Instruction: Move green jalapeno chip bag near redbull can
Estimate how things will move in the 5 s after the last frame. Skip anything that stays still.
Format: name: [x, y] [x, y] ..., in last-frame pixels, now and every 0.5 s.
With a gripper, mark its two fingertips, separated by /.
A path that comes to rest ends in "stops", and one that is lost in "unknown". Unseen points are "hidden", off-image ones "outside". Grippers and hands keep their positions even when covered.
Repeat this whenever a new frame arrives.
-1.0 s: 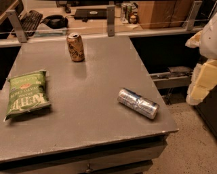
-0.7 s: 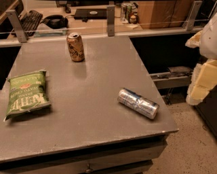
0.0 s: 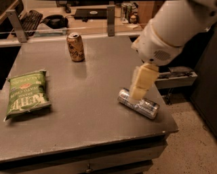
green jalapeno chip bag: [27, 94] [27, 94] [27, 94] [27, 94] [27, 94] [27, 94] [31, 91] [36, 86] [41, 80] [58, 81] [76, 82]
robot gripper with yellow fingers: [133, 101]/[133, 47] [110, 102]/[111, 47] [87, 101]/[92, 48] [63, 99]/[72, 50] [37, 100]/[49, 54] [26, 105]/[40, 63] [26, 100]/[37, 68] [32, 91]/[38, 72] [38, 82]/[39, 76] [56, 83]/[57, 77] [75, 84]/[75, 77]

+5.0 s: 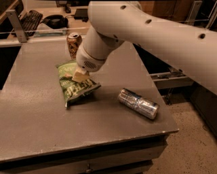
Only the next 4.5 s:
green jalapeno chip bag: [76, 82] [91, 77] [106, 72] [116, 70] [119, 72] [119, 73] [118, 74] stops
robot gripper with yellow fingers: [75, 84]/[75, 77] [91, 79]/[91, 72] [108, 74]/[107, 67] [120, 71]/[119, 65] [122, 74]/[121, 67] [122, 76]/[120, 70] [125, 83]/[123, 61] [129, 89]/[126, 51] [133, 87]/[129, 48] [148, 73]/[142, 30]

